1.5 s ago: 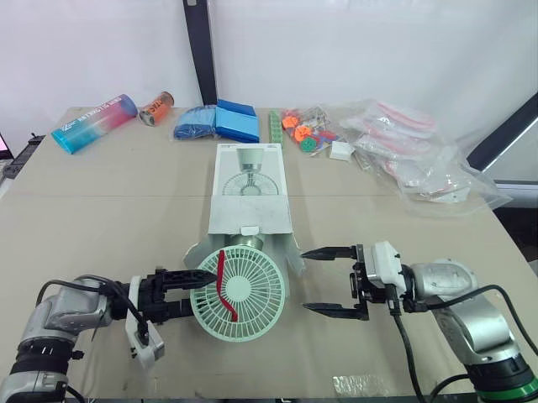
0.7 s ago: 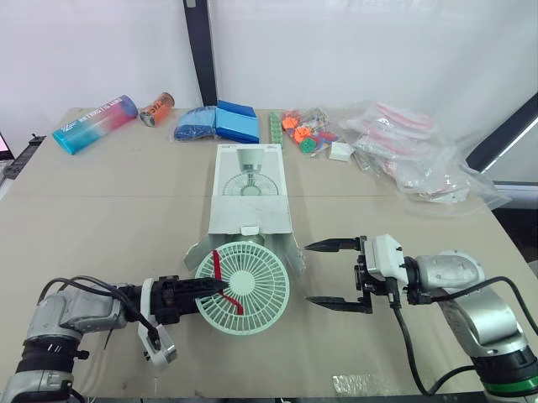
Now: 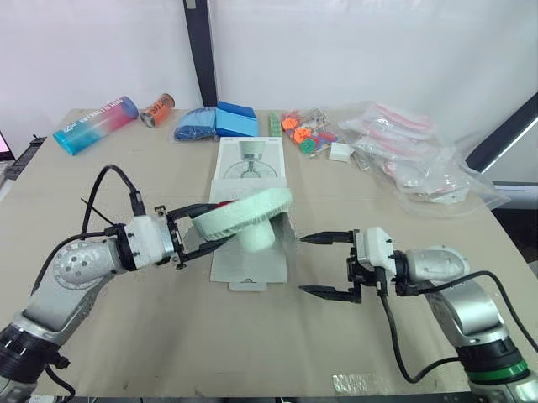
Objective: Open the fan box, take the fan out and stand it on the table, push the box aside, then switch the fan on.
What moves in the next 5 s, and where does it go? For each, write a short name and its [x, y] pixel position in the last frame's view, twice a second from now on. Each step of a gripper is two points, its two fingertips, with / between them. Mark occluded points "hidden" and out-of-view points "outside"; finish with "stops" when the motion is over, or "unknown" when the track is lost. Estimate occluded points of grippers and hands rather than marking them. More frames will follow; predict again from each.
mint green desk fan: [245, 222] [208, 208] [171, 194] [116, 187] [64, 185] [72, 186] [78, 186] [74, 185] [73, 191] stops
left gripper: [222, 205]/[234, 235] [178, 193]/[197, 215] [134, 181]/[161, 194] [70, 173]/[100, 185] [12, 170]/[41, 183] [28, 173]/[59, 181] [40, 174]/[74, 179] [33, 169]/[77, 177] [20, 156]/[67, 164] [15, 113]/[61, 122] [168, 160]/[198, 190]
right gripper: [299, 239]/[298, 286] [289, 230]/[284, 275] [278, 221]/[271, 264] [273, 215]/[265, 257] [273, 212]/[263, 252] [273, 209]/[264, 249] [274, 208]/[264, 247] [274, 209]/[265, 250] [274, 211]/[265, 252] [274, 210]/[265, 250] [276, 204]/[258, 237]

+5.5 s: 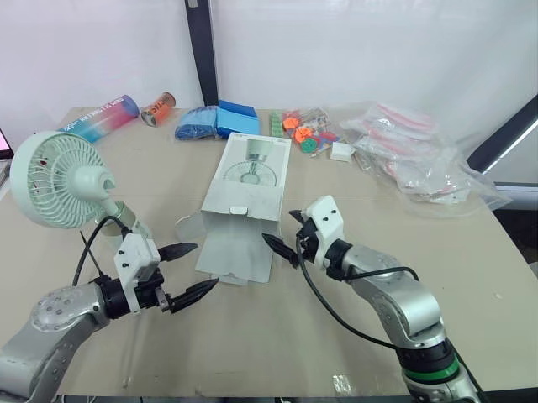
white cardboard fan box: [247, 201] [247, 201] [242, 199] [248, 199] [345, 213] [374, 221] [375, 221] [377, 222] [370, 219] [377, 222] [377, 222]
left gripper: [199, 245]/[219, 279] [210, 243]/[227, 281] [218, 243]/[235, 280] [224, 246]/[241, 285] [233, 245]/[248, 285] [247, 247]/[257, 292] [253, 256]/[260, 303] [256, 255]/[264, 303] [256, 247]/[266, 290] [224, 220]/[247, 249] [160, 221]/[198, 233]
right gripper: [288, 212]/[261, 233] [283, 218]/[255, 235] [281, 223]/[274, 230] [290, 219]/[283, 227] [395, 232]/[387, 238] [421, 248]/[414, 254] [425, 248]/[411, 255] [438, 254]/[393, 263] [450, 201]/[409, 226] [291, 219]/[279, 262] [276, 223]/[266, 267]

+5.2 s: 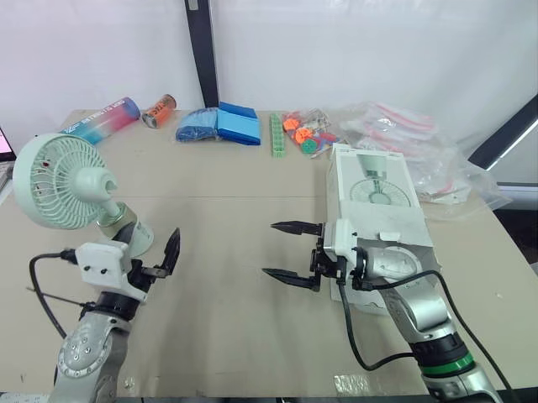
mint green desk fan: [77, 191] [77, 191] [77, 191] [77, 191] [77, 191] [77, 191] [77, 190] [145, 183] [217, 179] [233, 187] [234, 188]
left gripper: [134, 222]/[178, 227] [82, 244]/[128, 241] [42, 240]/[89, 238] [31, 226]/[79, 228] [35, 214]/[80, 216] [38, 204]/[81, 205] [44, 201]/[80, 201] [115, 192]/[146, 195] [189, 184]/[216, 191] [204, 190]/[231, 198] [205, 190]/[233, 198]
right gripper: [271, 225]/[261, 269] [266, 227]/[258, 269] [267, 225]/[260, 269] [268, 226]/[261, 269] [268, 225]/[260, 268] [268, 221]/[258, 264] [269, 222]/[259, 265] [262, 208]/[245, 246] [255, 194]/[233, 226] [256, 197]/[236, 218] [256, 201]/[241, 216]

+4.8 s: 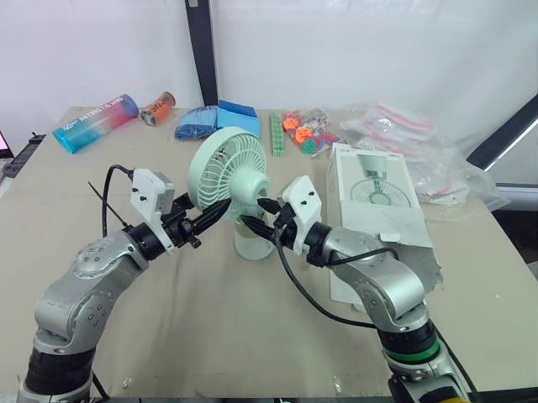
mint green desk fan: [233, 187] [235, 188] [235, 190] [236, 192] [236, 194] [236, 228] [235, 249] [233, 263] stops
left gripper: [204, 190]/[232, 198] [207, 191]/[234, 199] [198, 187]/[223, 200] [189, 183]/[212, 200] [181, 180]/[202, 201] [169, 210]/[180, 223] [188, 243]/[193, 253] [227, 278]/[229, 286] [237, 283]/[239, 290] stops
right gripper: [256, 200]/[240, 216] [256, 203]/[243, 216] [256, 205]/[244, 217] [256, 207]/[246, 218] [256, 209]/[247, 219] [255, 235]/[250, 250] [253, 252]/[249, 270] [250, 261]/[245, 281] stops

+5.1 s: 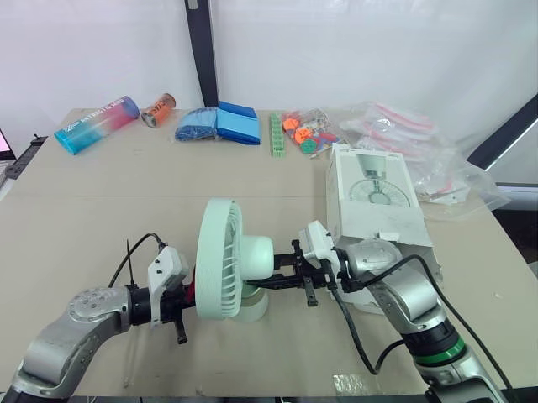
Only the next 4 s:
mint green desk fan: [234, 265] [234, 265] [234, 265] [235, 264] [235, 264] [232, 235] [239, 201] stops
left gripper: [237, 282]/[240, 290] [234, 284]/[236, 291] [219, 279]/[221, 286] [204, 273]/[207, 280] [204, 272]/[207, 279] [198, 256]/[211, 284] [196, 243]/[214, 277] [195, 240]/[215, 273] [194, 227]/[217, 259]
right gripper: [250, 263]/[245, 283] [250, 263]/[245, 282] [250, 262]/[245, 282] [250, 262]/[245, 281] [250, 261]/[245, 280] [249, 238]/[245, 256] [254, 209]/[250, 224] [254, 205]/[251, 218] [254, 204]/[250, 216]

